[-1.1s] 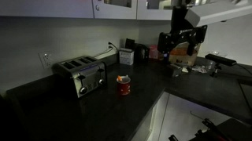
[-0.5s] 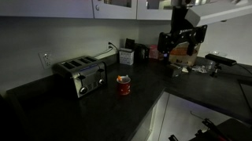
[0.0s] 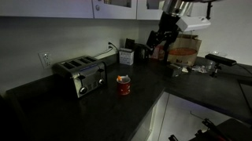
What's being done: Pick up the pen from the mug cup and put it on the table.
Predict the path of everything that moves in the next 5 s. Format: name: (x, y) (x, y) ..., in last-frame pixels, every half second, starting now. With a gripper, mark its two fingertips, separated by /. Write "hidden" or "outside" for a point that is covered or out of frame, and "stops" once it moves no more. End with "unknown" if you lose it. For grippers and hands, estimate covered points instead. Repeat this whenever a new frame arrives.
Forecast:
orange pen: (123, 83) (123, 83) (123, 83) (123, 83) (123, 83) (122, 83) (122, 83) (122, 78) (133, 65) (151, 76) (150, 86)
gripper: (163, 50)/(150, 54) (131, 63)/(122, 67) (126, 73)/(120, 77) (123, 76)/(118, 79) (125, 76)/(120, 79) (125, 80)/(122, 82) (122, 82)/(120, 83) (121, 75)/(119, 76) (132, 61)/(131, 62) (151, 73)/(149, 74) (151, 83)/(149, 83)

